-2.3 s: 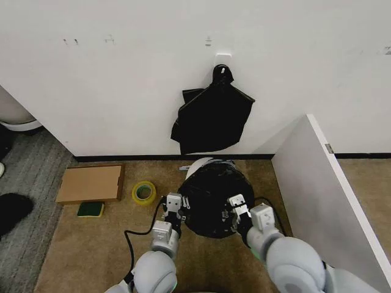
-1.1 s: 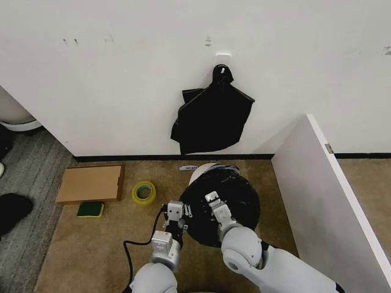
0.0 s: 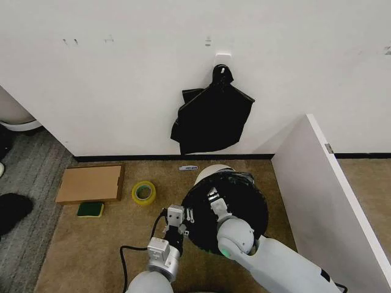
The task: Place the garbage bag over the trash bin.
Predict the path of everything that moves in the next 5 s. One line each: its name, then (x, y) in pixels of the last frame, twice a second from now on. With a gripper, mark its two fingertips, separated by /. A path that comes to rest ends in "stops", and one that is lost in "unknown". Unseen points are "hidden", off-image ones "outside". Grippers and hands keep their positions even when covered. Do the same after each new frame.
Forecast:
black garbage bag: (225, 212) (226, 215) (226, 217) (222, 214) (215, 209) (220, 209) (220, 209) (205, 198) (194, 190) (190, 190) (190, 193)
white round trash bin: (223, 206) (223, 207) (224, 209) (220, 207) (213, 204) (218, 204) (218, 203) (205, 196) (193, 189) (189, 190) (188, 192)
robot's left gripper: (191, 196)/(191, 196) (192, 197)/(192, 197) (193, 198)/(193, 198) (187, 195)/(187, 195) (180, 192)/(180, 192) (185, 195)/(186, 195) (188, 194)/(188, 194) (170, 185)/(170, 185) (162, 183)/(162, 183) (159, 187)/(159, 187) (158, 187)/(158, 187)
robot's right gripper: (211, 194)/(210, 194) (212, 193)/(212, 193) (212, 193)/(212, 193) (212, 193)/(212, 193) (206, 191)/(206, 191) (199, 188)/(199, 188) (200, 186)/(200, 186) (198, 188)/(197, 188) (210, 189)/(199, 196) (226, 176)/(201, 189) (236, 182)/(214, 191)

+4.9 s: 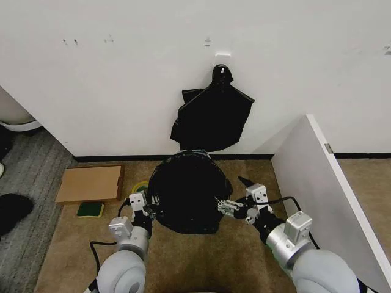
robot's right gripper: (237, 180)/(214, 190) (235, 183)/(222, 188) (232, 184)/(230, 185) (232, 186)/(232, 186) (237, 186)/(226, 189) (231, 188)/(231, 188) (231, 188)/(231, 188) (237, 187)/(237, 187) (245, 183)/(238, 183) (245, 227)/(230, 223) (232, 227)/(214, 222)

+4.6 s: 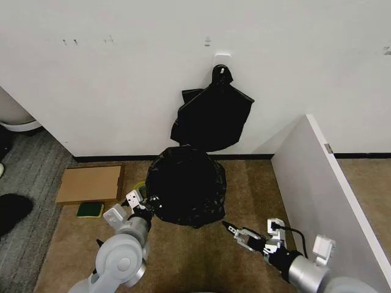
black garbage bag: (186, 187) (187, 187) (189, 187) (189, 187) (190, 190) (188, 192) (186, 193) (186, 197) (192, 193) (195, 191) (195, 192)
white round trash bin: (185, 186) (186, 186) (188, 185) (188, 185) (189, 188) (187, 190) (186, 192) (186, 195) (192, 191) (195, 190) (195, 190)
robot's left gripper: (159, 193)/(159, 193) (161, 193)/(161, 193) (161, 193)/(161, 193) (162, 193)/(162, 193) (164, 194)/(164, 194) (163, 198)/(163, 198) (163, 200)/(163, 200) (164, 204)/(164, 204) (160, 202)/(168, 196) (153, 199)/(171, 187) (152, 188)/(172, 179)
robot's right gripper: (243, 229)/(227, 224) (230, 227)/(214, 222) (224, 224)/(219, 223) (222, 224)/(222, 224) (217, 230)/(216, 230) (219, 228)/(214, 228) (237, 233)/(218, 238) (256, 232)/(231, 235) (253, 232)/(228, 235) (249, 232)/(224, 236) (248, 228)/(223, 232)

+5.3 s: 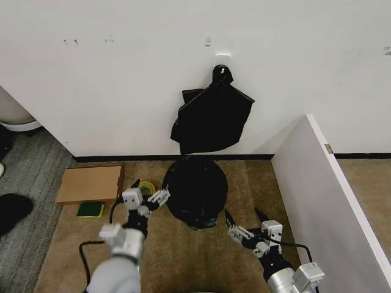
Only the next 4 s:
robot's left gripper: (141, 181)/(167, 179) (110, 200)/(143, 199) (89, 208)/(128, 206) (89, 207)/(129, 205) (96, 212)/(132, 210) (102, 209)/(137, 208) (106, 209)/(140, 208) (115, 213)/(147, 213) (117, 212)/(149, 212)
robot's right gripper: (254, 208)/(228, 210) (275, 193)/(244, 195) (300, 190)/(264, 191) (299, 192)/(263, 193) (290, 191)/(254, 195) stops

